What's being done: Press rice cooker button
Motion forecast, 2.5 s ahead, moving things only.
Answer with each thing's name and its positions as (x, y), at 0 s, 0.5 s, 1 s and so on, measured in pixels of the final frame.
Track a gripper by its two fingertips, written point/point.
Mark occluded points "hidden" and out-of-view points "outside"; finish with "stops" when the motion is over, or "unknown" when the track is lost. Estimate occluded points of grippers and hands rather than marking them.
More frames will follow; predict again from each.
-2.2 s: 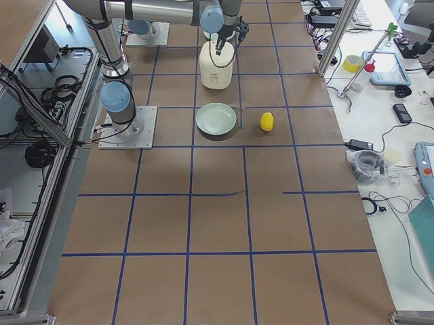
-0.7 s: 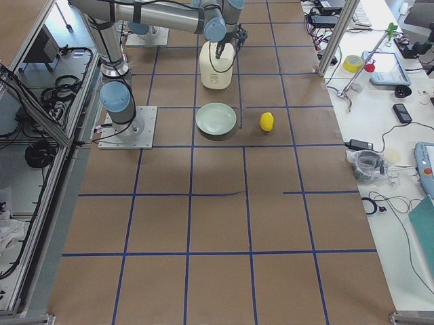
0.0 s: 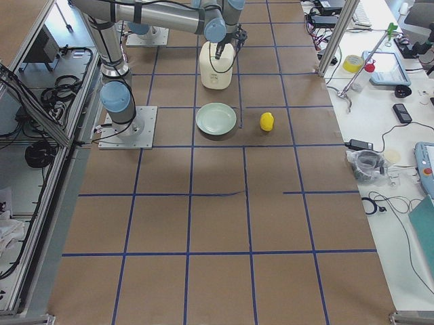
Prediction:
cream rice cooker: (216, 65) (216, 65) (216, 61) (216, 56) stops
black robot gripper: (217, 59)/(218, 59) (219, 57)/(220, 57) (224, 55)/(225, 55) (233, 55)/(234, 55) (236, 62)/(238, 62) (235, 64)/(237, 64)

